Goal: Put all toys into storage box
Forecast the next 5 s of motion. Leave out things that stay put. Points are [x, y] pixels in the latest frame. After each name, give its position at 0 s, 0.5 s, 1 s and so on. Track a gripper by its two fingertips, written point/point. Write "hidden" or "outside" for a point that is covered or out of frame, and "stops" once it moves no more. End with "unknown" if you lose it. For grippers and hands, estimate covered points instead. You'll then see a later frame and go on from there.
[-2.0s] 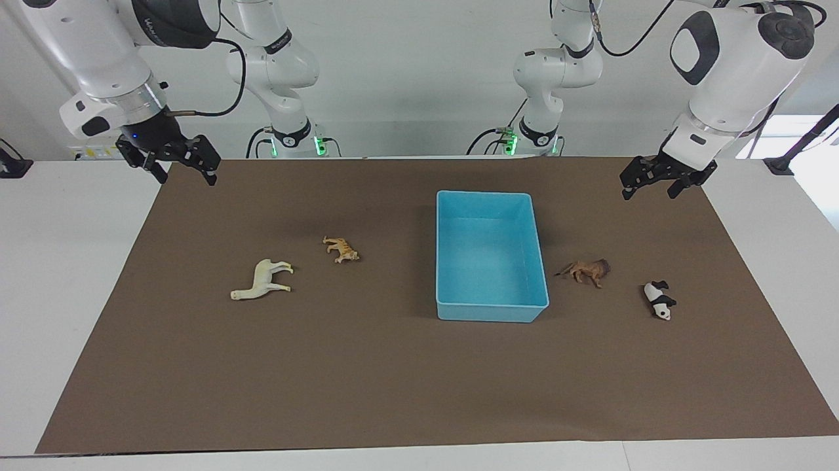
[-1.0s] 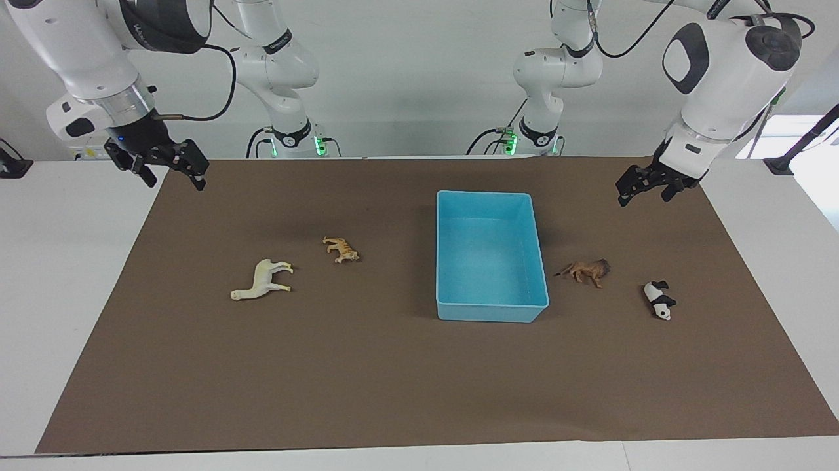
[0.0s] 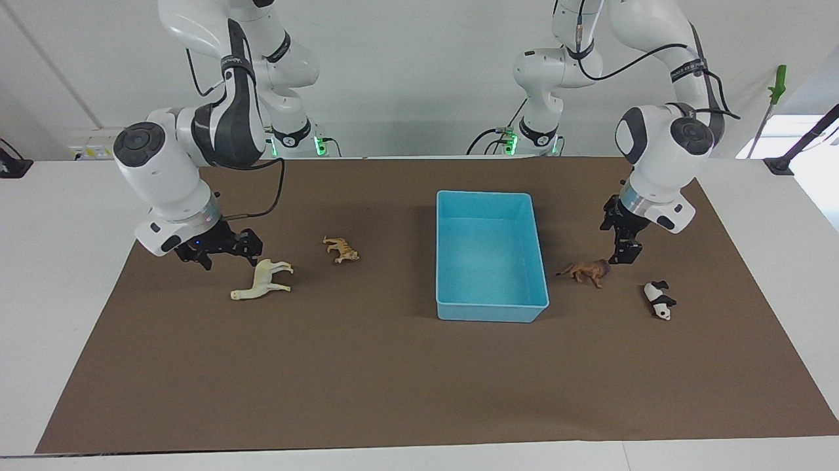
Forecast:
cream toy llama: [265, 279] [265, 279] [265, 279] [265, 279] [263, 279] [259, 280] [243, 279] [233, 277] [241, 279] [300, 270] [379, 261]
brown toy lion: [586, 272] [586, 272] [586, 272] [586, 272] [587, 272] [590, 271] [595, 263] [533, 238] [487, 239] [475, 247] [475, 247]
robot's left gripper: [614, 263]/[605, 232] [608, 277]/[591, 248] [600, 280]/[584, 254] [593, 284]/[577, 258] [591, 284]/[578, 263] [591, 283]/[581, 267] [593, 272]/[587, 258] [535, 246]/[531, 232] [487, 231]/[487, 215] [525, 239]/[529, 211] [598, 245]/[615, 221]
robot's right gripper: [210, 267]/[252, 264] [219, 272]/[259, 269] [226, 279]/[264, 280] [238, 280]/[274, 280] [241, 280]/[277, 280] [248, 282]/[269, 282] [237, 279]/[253, 280] [225, 278]/[243, 280] [232, 280]/[249, 282] [289, 272]/[304, 277] [395, 240]/[410, 246]

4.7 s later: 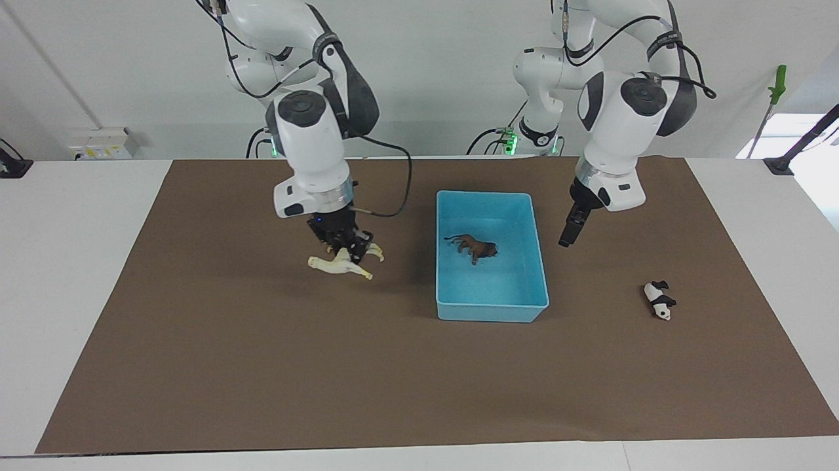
cream toy llama: [345, 262] [409, 260] [471, 258] [485, 265] stops
black and white toy panda: [659, 300] [659, 300] [659, 300] [659, 300] [659, 300] [659, 300] [639, 292] [567, 273] [503, 268] [496, 273] [496, 275]
robot's left gripper: [566, 244]/[576, 218] [627, 244]/[649, 225] [644, 263]/[679, 256] [652, 298]/[690, 296] [648, 303]/[684, 301] [650, 304]/[668, 302] [646, 299]/[664, 295] [548, 271]/[564, 262] [490, 262]/[508, 251] [523, 238]/[551, 219] [598, 188]/[633, 177]
robot's right gripper: [341, 257]/[356, 263] [430, 242]/[444, 249] [466, 253]/[480, 261] [438, 246]/[469, 267] [353, 252]/[392, 264] [324, 272]/[360, 257] [331, 262]/[361, 245] [327, 259]/[356, 242] [325, 262]/[353, 246] [333, 260]/[346, 252] [324, 259]/[337, 253]

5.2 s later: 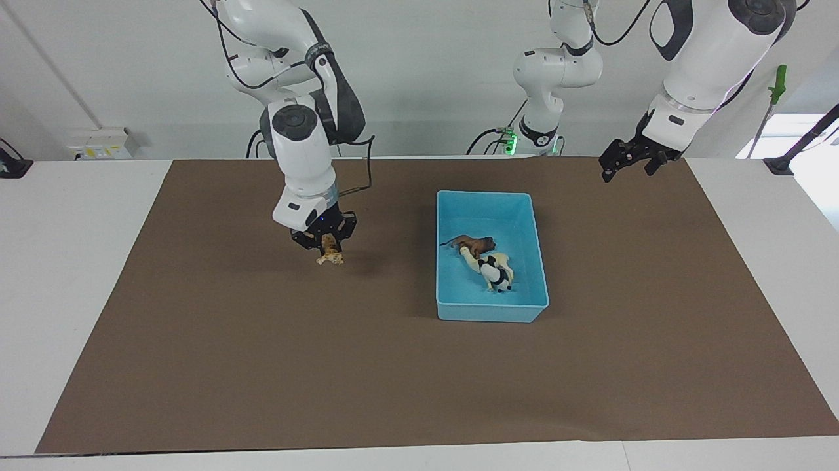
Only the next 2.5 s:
orange toy tiger: [329, 250] [372, 243] [465, 244] [458, 279] [456, 289] [456, 289]
robot's right gripper: [324, 254]/[338, 250] [364, 243]/[380, 243] [462, 243]/[477, 245] [444, 245]/[480, 251] [321, 224]/[367, 226] [171, 172]/[223, 175]

